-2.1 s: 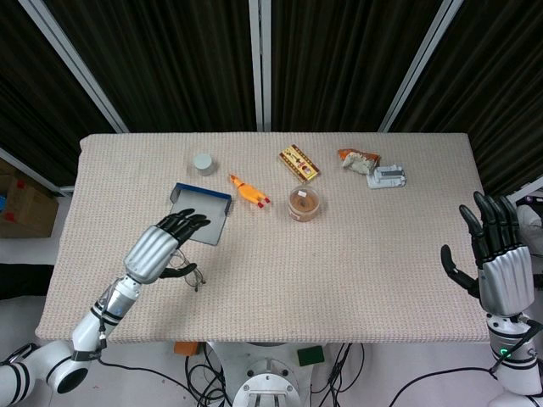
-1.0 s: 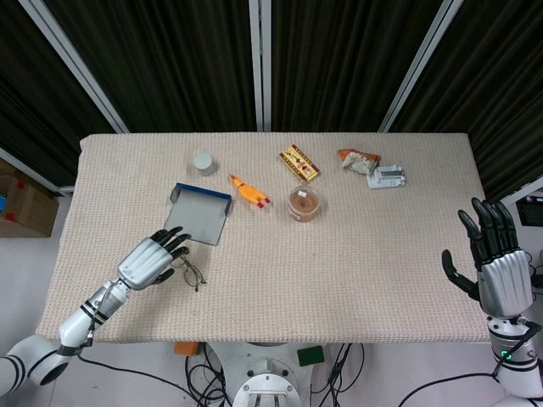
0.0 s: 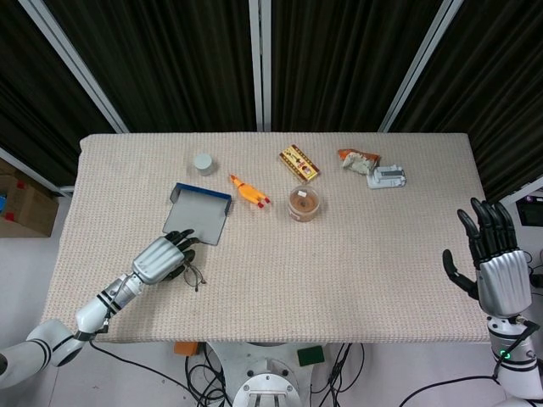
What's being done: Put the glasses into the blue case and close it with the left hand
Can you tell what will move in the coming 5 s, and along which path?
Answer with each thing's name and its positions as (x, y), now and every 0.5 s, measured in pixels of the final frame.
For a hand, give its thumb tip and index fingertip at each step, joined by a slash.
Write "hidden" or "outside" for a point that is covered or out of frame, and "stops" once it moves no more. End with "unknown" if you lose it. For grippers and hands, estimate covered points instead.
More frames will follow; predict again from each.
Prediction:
thin-framed glasses: (188, 269) (190, 266) (191, 244) (191, 216) (196, 211) (203, 209) stops
left robot hand: (185, 266)/(193, 257) (186, 263)/(191, 255) (186, 241)/(192, 235) (186, 213)/(192, 205) (189, 208)/(195, 197) (195, 206)/(203, 190) (197, 206)/(208, 184) (191, 209)/(202, 188) (176, 217)/(184, 204) (186, 216)/(196, 201) (192, 214)/(202, 199)
right robot hand: (447, 251)/(460, 210) (448, 250)/(460, 210) (448, 250)/(461, 209) (449, 249)/(463, 209) (454, 249)/(468, 208) (456, 248)/(470, 207) (456, 249)/(470, 208) (455, 251)/(469, 209) (454, 250)/(467, 209) (456, 247)/(469, 206) (457, 247)/(470, 205)

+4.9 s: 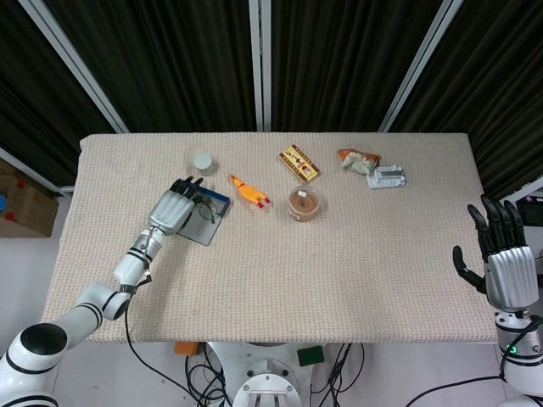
thin-framed glasses: (202, 207) (206, 203) (205, 201) (205, 201) (205, 201) (207, 200) (210, 196) (212, 194) (212, 193) (203, 205) (194, 218)
blue glasses case: (195, 212) (197, 211) (197, 211) (197, 211) (197, 211) (198, 210) (201, 205) (203, 200) (204, 199) (196, 209) (189, 219)
left robot hand: (191, 215)/(201, 199) (196, 213)/(206, 197) (176, 226)/(188, 201) (169, 239)/(183, 208) (176, 239)/(193, 210) (184, 235)/(200, 208) (186, 229)/(199, 203) (190, 223)/(200, 200) (193, 221)/(200, 203) (185, 229)/(191, 214) (179, 236)/(187, 222)

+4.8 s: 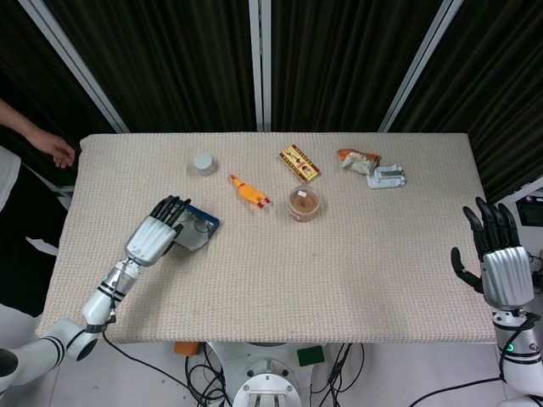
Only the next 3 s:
thin-framed glasses: (193, 221) (198, 212) (199, 208) hidden hidden hidden hidden
blue glasses case: (187, 223) (193, 212) (196, 205) (203, 200) (208, 197) (212, 195) (212, 195)
left robot hand: (174, 242)/(182, 227) (190, 225)/(199, 211) (198, 214)/(211, 181) (207, 205)/(222, 171) (216, 198)/(233, 168) (223, 192)/(242, 165) (218, 188)/(238, 160)
right robot hand: (455, 248)/(466, 208) (458, 248)/(469, 206) (457, 247)/(468, 206) (461, 247)/(472, 205) (467, 247)/(479, 205) (471, 246)/(484, 205) (472, 245)/(486, 203)
human hand: (72, 153)/(70, 165) (59, 150)/(56, 161) (65, 161)/(64, 172) (61, 164)/(59, 175) (61, 165)/(58, 176) (61, 166)/(58, 177) (56, 167)/(53, 177)

